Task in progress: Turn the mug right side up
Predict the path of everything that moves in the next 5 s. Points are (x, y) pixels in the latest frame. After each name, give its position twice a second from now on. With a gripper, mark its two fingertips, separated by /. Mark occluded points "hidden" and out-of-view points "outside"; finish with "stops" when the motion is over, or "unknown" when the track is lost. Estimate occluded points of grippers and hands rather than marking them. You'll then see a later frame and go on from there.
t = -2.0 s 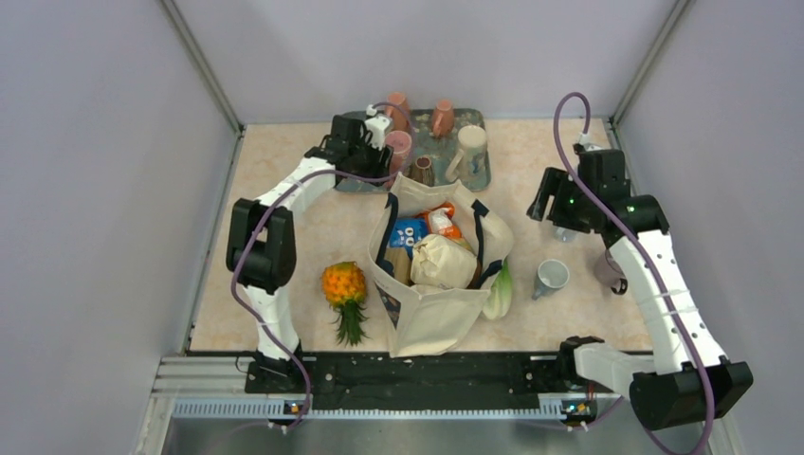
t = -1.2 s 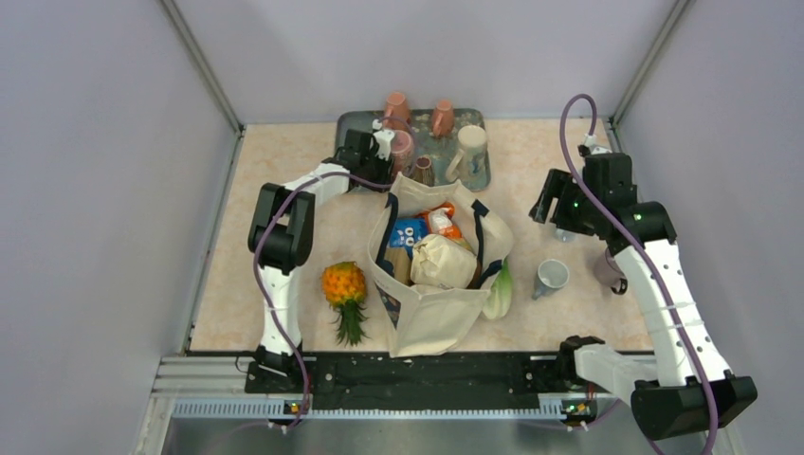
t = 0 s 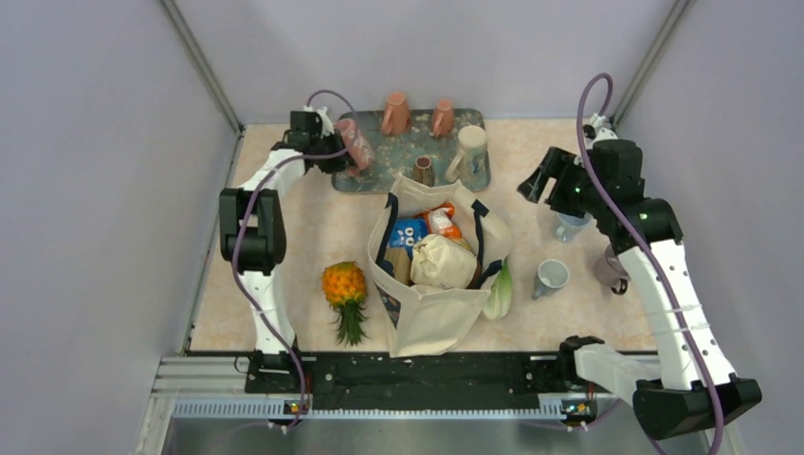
pink patterned mug: (354, 145) (349, 113) (365, 92) (388, 82) (411, 83) (467, 123) (531, 171) (535, 197) stops
robot's left gripper: (354, 166)/(358, 165) (349, 138)/(353, 136) (366, 97)/(368, 95) (397, 112)/(399, 110) (403, 125)/(410, 117) (376, 124)/(400, 122) (348, 136)/(377, 140) (342, 145)/(371, 151) (347, 147)/(375, 152) (351, 149)/(378, 155) (348, 151)/(376, 159)
robot's right gripper: (520, 187)/(548, 196) (452, 155)/(476, 160) (404, 109)/(425, 118) (398, 88)/(410, 93) (408, 90)/(408, 90) (487, 104)/(489, 104) (526, 162)/(528, 163) (520, 195)/(522, 195) (517, 201)/(526, 201) (500, 170)/(525, 170) (487, 200)/(512, 198)

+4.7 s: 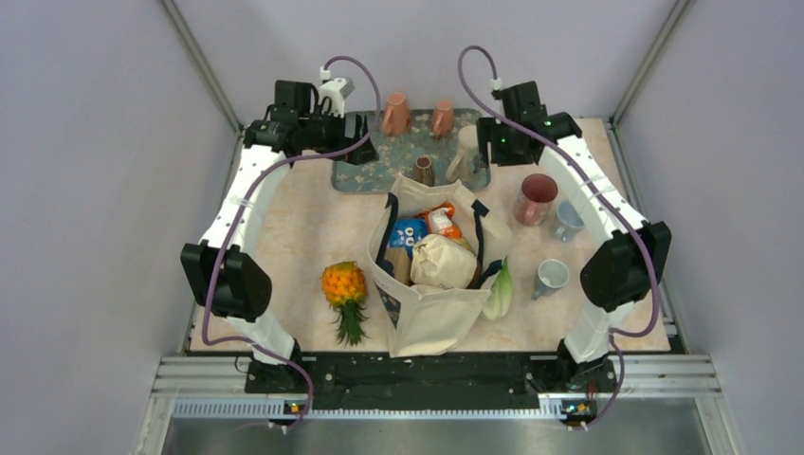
canvas grocery bag: (437, 264) (436, 264) (394, 288) (378, 294) stops
pineapple: (345, 298) (345, 298) (318, 310) (296, 326) stops
robot's left gripper: (351, 149)/(378, 156) (348, 151)/(376, 159) (330, 144)/(360, 152) (317, 136)/(349, 144) (318, 137)/(350, 144) (320, 142)/(351, 149) (322, 143)/(353, 150) (323, 147)/(354, 154) (325, 148)/(355, 155) stops
robot's right gripper: (482, 164)/(507, 162) (476, 220)/(501, 216) (399, 235)/(421, 228) (401, 204)/(428, 197) (450, 173)/(483, 182) (451, 171)/(476, 183) (442, 156)/(468, 170) (463, 170)/(482, 182) (470, 173)/(483, 177) (471, 172)/(476, 173) (477, 165)/(482, 166)

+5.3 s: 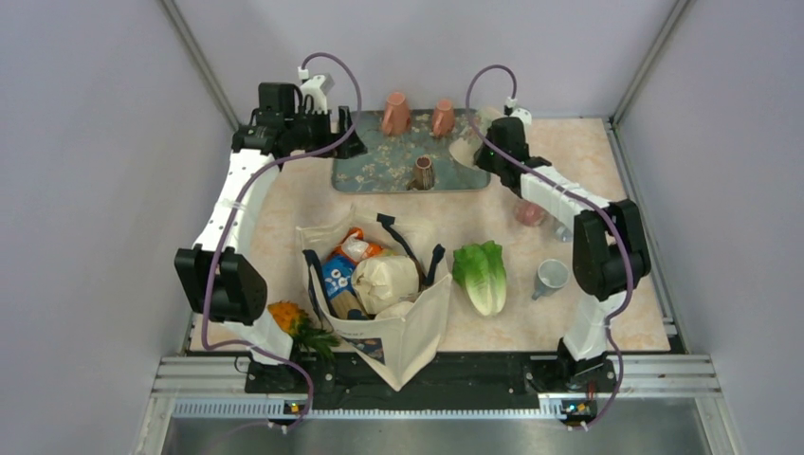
tall cream mug: (475, 138) (469, 100) (455, 82) (439, 80) (417, 94) (388, 121) (315, 149) (271, 201) (264, 222) stops
robot's left gripper: (340, 147)/(367, 149) (381, 130)/(400, 122) (409, 111)/(418, 97) (413, 102)/(419, 89) (412, 93)/(413, 92) (387, 116)/(390, 115) (315, 145)/(318, 146) (270, 203)/(273, 204) (274, 226)/(277, 227) (269, 223)/(286, 230) (272, 207)/(291, 214)
robot's right gripper: (477, 155)/(482, 156) (478, 117)/(482, 119) (442, 106)/(446, 108) (430, 105)/(432, 107) (419, 105)/(420, 108) (405, 133)/(418, 145) (420, 143)/(444, 148) (432, 164)/(460, 162) (415, 165)/(444, 159) (410, 174)/(438, 166) (419, 172)/(432, 168)

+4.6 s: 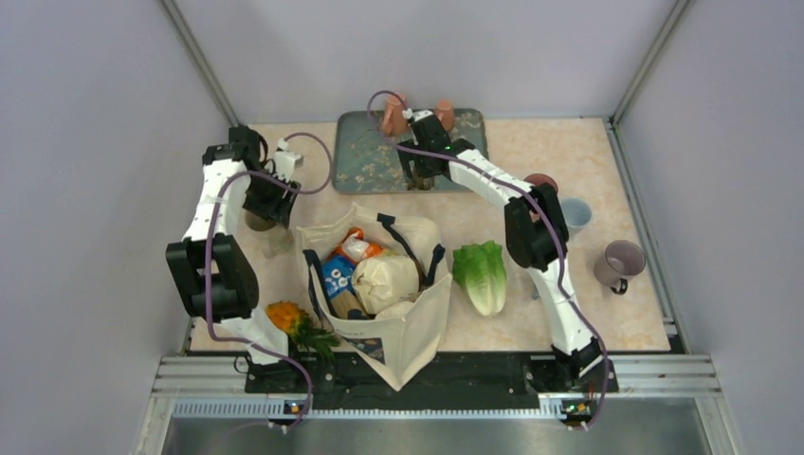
small brown mug: (423, 172) (427, 173) (448, 159) (456, 141) (454, 125) (450, 123) (446, 127) (439, 151) (426, 173) (409, 172) (361, 155)
robot's left gripper: (269, 219)/(287, 226) (274, 204)/(293, 212) (283, 193)/(301, 199) (309, 155)/(327, 160) (393, 127)/(405, 121) (431, 128)/(437, 118) (442, 122)/(442, 121) (437, 140)/(437, 140) (429, 172)/(430, 172) (412, 171)/(413, 171) (386, 144)/(387, 144)
robot's right gripper: (409, 176)/(437, 167) (419, 172)/(435, 167) (445, 152)/(464, 150) (449, 136)/(467, 135) (450, 125)/(467, 119) (446, 126)/(460, 120) (442, 132)/(453, 127) (435, 153)/(446, 149) (428, 188)/(447, 183) (442, 198)/(468, 195) (478, 193)/(513, 194)

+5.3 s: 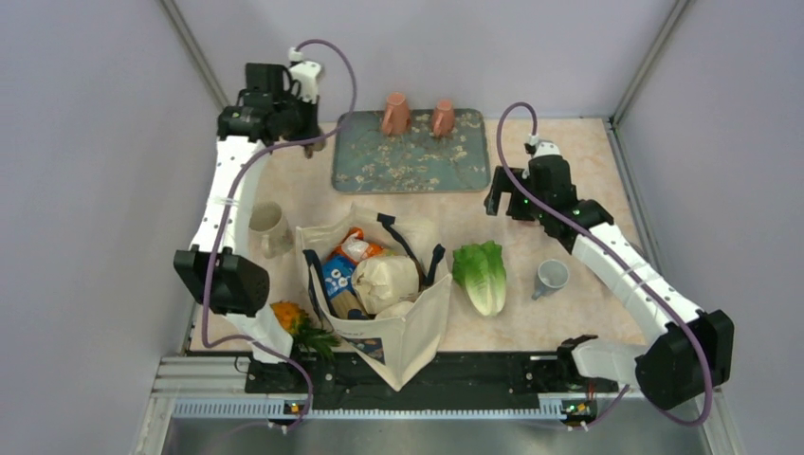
small brown mug: (312, 140) (233, 186) (220, 256) (228, 272) (231, 280) stops
robot's left gripper: (318, 134)/(319, 135) (211, 179)/(212, 179) (227, 249)/(228, 249) (242, 274)/(243, 274) (226, 263)/(247, 264) (218, 245)/(243, 244) (221, 240)/(245, 239) (225, 239)/(248, 238) (227, 236)/(250, 235) stops
robot's right gripper: (487, 201)/(524, 204) (487, 204)/(524, 207) (485, 207)/(520, 209) (480, 198)/(514, 202) (454, 146)/(480, 155) (435, 127)/(450, 137) (435, 126)/(446, 137) (433, 103)/(448, 117) (445, 115)/(461, 127) (449, 120)/(468, 129) (432, 106)/(456, 122)

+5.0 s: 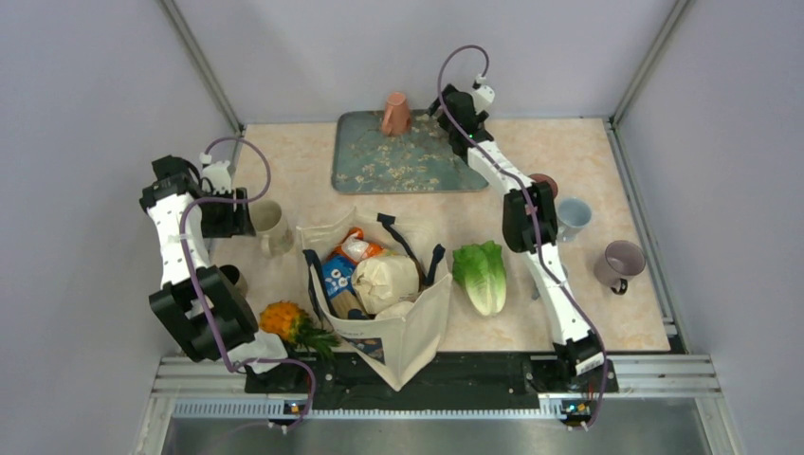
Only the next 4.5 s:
small salmon mug: hidden (456, 114) hidden hidden hidden (471, 117) (482, 94) (503, 84) (504, 91) (494, 98)
robot's left gripper: (233, 235)/(255, 233) (238, 233)/(259, 231) (240, 233)/(261, 230) (239, 232)/(260, 230) (238, 230)/(259, 228) (241, 211)/(260, 208) (288, 157)/(309, 160) (407, 126)/(419, 125) (461, 118)/(466, 116) (473, 107)/(479, 109)
robot's right gripper: (433, 106)/(456, 123) (447, 118)/(468, 137) (447, 126)/(475, 134) (451, 123)/(471, 127) (460, 124)/(463, 124) (464, 130)/(466, 131) (481, 106)/(484, 107) (505, 101)/(506, 101) (504, 112)/(505, 112) (496, 118)/(497, 119)

